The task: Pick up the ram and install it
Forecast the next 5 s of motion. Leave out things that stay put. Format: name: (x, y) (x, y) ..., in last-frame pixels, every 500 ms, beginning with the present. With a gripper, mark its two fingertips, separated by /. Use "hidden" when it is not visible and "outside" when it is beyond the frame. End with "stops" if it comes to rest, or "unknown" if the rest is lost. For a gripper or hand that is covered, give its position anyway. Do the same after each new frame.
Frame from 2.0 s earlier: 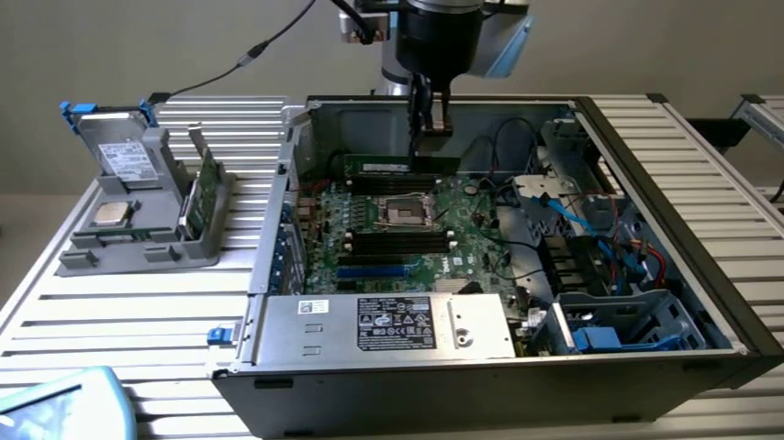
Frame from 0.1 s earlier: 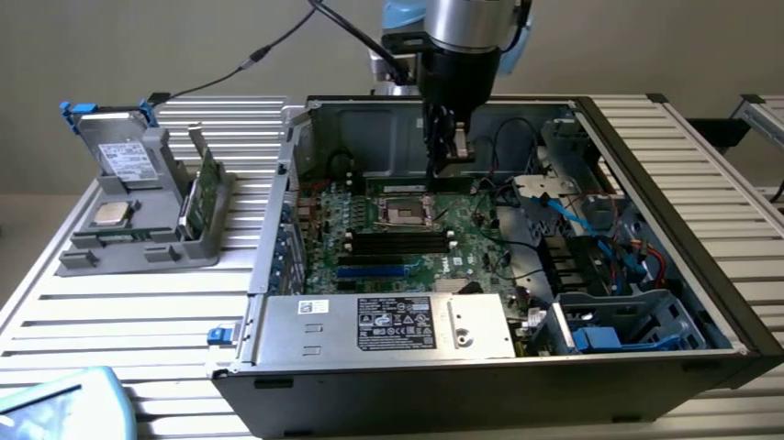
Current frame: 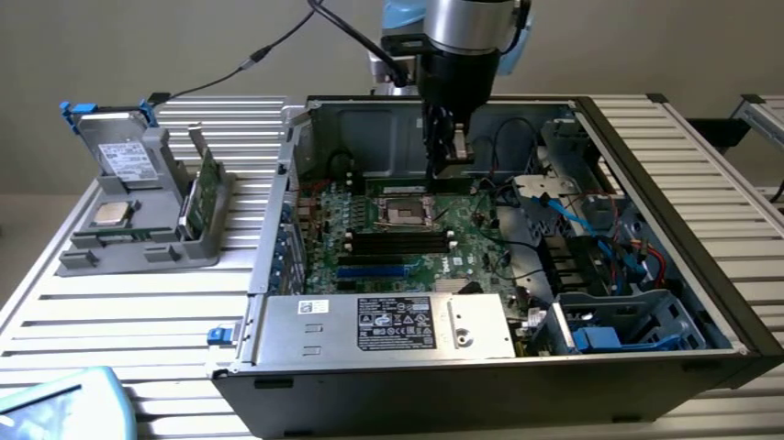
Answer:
green RAM stick: (419, 187) (413, 193) (408, 198) (404, 203) (404, 208) (403, 213) (403, 218) (402, 222) (401, 226) stops
gripper: (434, 185)/(434, 187) (429, 191)/(429, 193) (422, 196)/(423, 198) (419, 201)/(420, 203) (419, 206)/(419, 208) (418, 211)/(418, 213) (416, 216)/(417, 218) (414, 221)/(415, 223) (414, 224)/(414, 226) stops

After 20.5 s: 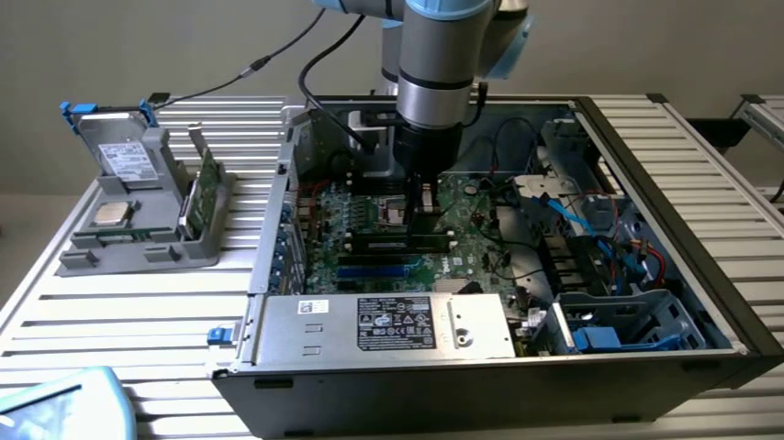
gripper: (411, 224)/(414, 242) (411, 224)/(414, 242) (411, 227)/(413, 239) (412, 232)/(412, 234) (412, 233)/(412, 233) (415, 233)/(415, 233) (415, 228)/(415, 229) (421, 228)/(421, 228) stops

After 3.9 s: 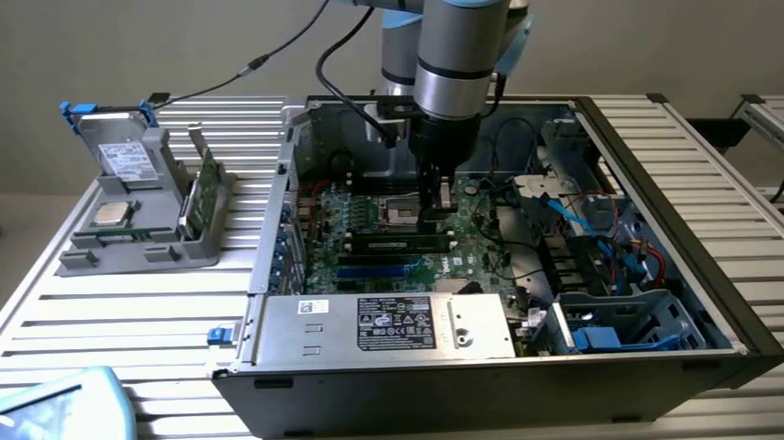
gripper: (425, 228)/(426, 228) (425, 229)/(425, 230) (426, 230)/(426, 231) (426, 232)/(427, 232) (426, 233)/(426, 233) (426, 234)/(426, 235) (426, 235)/(426, 236) (426, 235)/(426, 236) (424, 232)/(424, 232) (418, 232)/(418, 232) (410, 232)/(410, 232)

